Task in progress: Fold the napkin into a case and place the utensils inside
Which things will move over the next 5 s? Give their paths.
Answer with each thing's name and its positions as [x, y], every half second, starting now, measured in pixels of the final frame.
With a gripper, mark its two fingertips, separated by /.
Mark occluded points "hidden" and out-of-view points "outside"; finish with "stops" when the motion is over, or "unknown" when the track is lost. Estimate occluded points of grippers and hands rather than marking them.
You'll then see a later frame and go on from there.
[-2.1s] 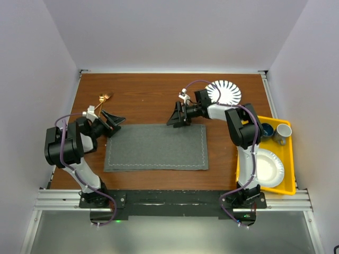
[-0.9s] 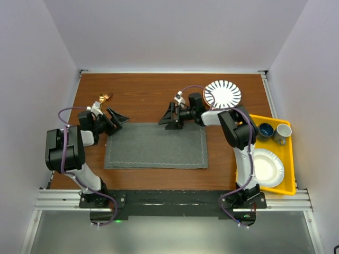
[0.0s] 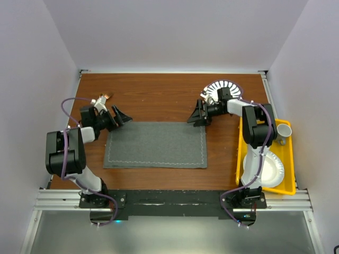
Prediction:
grey cloth napkin: [156, 145] [156, 145] [157, 144] [160, 146] [162, 149] [159, 142] [159, 133] [160, 133] [162, 137] stops
robot's left gripper: [123, 123]/[132, 119] [146, 122]/[155, 118] [121, 122]/[128, 115] [115, 114]/[126, 114] [127, 138]/[136, 148] [128, 117]/[136, 127] [133, 111]/[142, 122] [133, 111]/[142, 121] [124, 96]/[134, 103] [131, 101]/[136, 104] [139, 103]/[140, 104]
robot's right gripper: [187, 122]/[193, 125] [176, 126]/[184, 128] [179, 125]/[187, 127] [184, 130]/[192, 131] [192, 127]/[197, 125] [199, 141]/[201, 140] [183, 155]/[187, 152] [180, 135]/[183, 134] [185, 146]/[186, 145] stops

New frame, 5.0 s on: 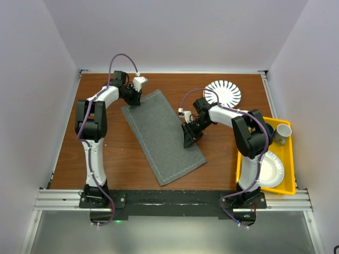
grey cloth napkin: [164, 137] [166, 142] [169, 147] [172, 151] [172, 152] [171, 152] [166, 152] [166, 153] [162, 143] stops
robot's left gripper: [139, 103]/[140, 104] [140, 101]/[140, 101] [156, 118]/[156, 118] [170, 146]/[173, 158] [151, 127]/[158, 135] [150, 129]/[151, 130] [142, 114]/[147, 120] [144, 143]/[146, 146] [144, 128]/[148, 134] [157, 147]/[159, 157] [159, 153]/[160, 163]
robot's right gripper: [184, 147]/[186, 146] [183, 141]/[186, 139] [194, 134]/[198, 134] [197, 135]/[201, 134] [197, 138]/[203, 137] [191, 148]/[193, 147] [184, 145]/[189, 146] [188, 150]/[190, 150] [185, 144]/[189, 144] [184, 145]/[188, 146] [186, 148]/[188, 148]

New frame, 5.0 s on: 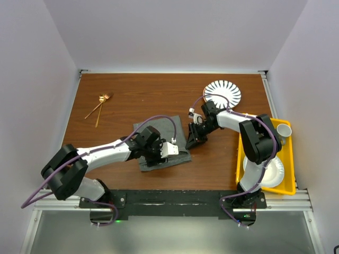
robot's left gripper: [159, 153]/[160, 163] [159, 155]/[159, 163] [159, 156]/[160, 162] [159, 156]/[160, 162] [159, 156]/[159, 162] [159, 154]/[160, 160] [159, 157]/[159, 158] [161, 155]/[161, 155] [160, 160]/[160, 160] [161, 164]/[161, 164] [157, 138]/[161, 156]
robot's right gripper: [186, 148]/[188, 148] [184, 147]/[189, 148] [183, 149]/[187, 150] [182, 150]/[189, 151] [186, 150]/[187, 150] [185, 149]/[186, 149] [182, 148]/[190, 149] [181, 147]/[191, 148] [181, 146]/[191, 148] [182, 146]/[190, 147] [184, 133]/[192, 134]

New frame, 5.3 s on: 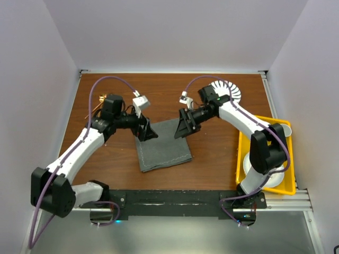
robot's left gripper: [150, 124]/[158, 136] [152, 137]/[159, 135] [147, 135]/[152, 133] [156, 124]/[162, 121] [147, 128]/[153, 122] [149, 127]/[154, 122] [149, 129]/[154, 123] [147, 129]/[152, 124] stops
robot's right gripper: [175, 137]/[181, 137] [176, 156]/[183, 158] [176, 149]/[182, 150] [161, 121]/[169, 123] [164, 124]/[172, 127] [162, 115]/[169, 121] [159, 119]/[166, 126] [167, 118]/[174, 123] [159, 134]/[166, 141] [167, 134]/[172, 141] [165, 128]/[170, 135]

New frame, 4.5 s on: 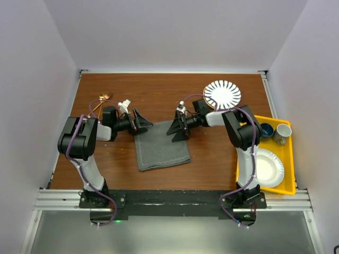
robot's left gripper: [146, 130]/[152, 125] [146, 130]/[152, 125] [146, 130]/[152, 125] [146, 130]/[152, 125] [146, 130]/[152, 126] [144, 135]/[150, 131] [143, 122]/[150, 120] [141, 134]/[148, 129] [135, 117]/[143, 129] [150, 164]/[147, 169] [152, 173]/[149, 176]
robot's right gripper: [167, 134]/[172, 141] [164, 129]/[169, 135] [169, 146]/[174, 152] [172, 143]/[177, 148] [172, 155]/[178, 160] [177, 152]/[182, 157] [172, 141]/[176, 141] [174, 147]/[179, 147] [171, 143]/[175, 141] [169, 134]/[173, 131] [169, 134]/[174, 132]

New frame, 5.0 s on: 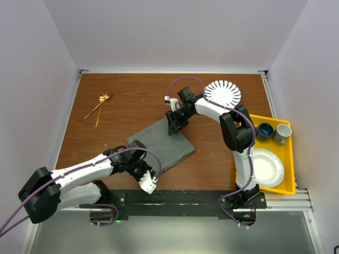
robot's left gripper: [152, 173]/[149, 177] [153, 172]/[153, 172] [152, 175]/[150, 178] [153, 174]/[153, 174] [162, 143]/[162, 143] [165, 122]/[165, 122] [165, 119]/[165, 119] [146, 103]/[151, 111] [143, 125]/[148, 130] [142, 130]/[145, 133] [144, 133]/[144, 133]
robot's right gripper: [169, 134]/[174, 132] [169, 134]/[174, 132] [169, 134]/[174, 132] [169, 135]/[174, 132] [169, 135]/[176, 132] [176, 124]/[186, 121] [178, 126]/[184, 124] [179, 125]/[185, 122] [178, 135]/[184, 133] [181, 139]/[184, 137] [183, 140]/[183, 140]

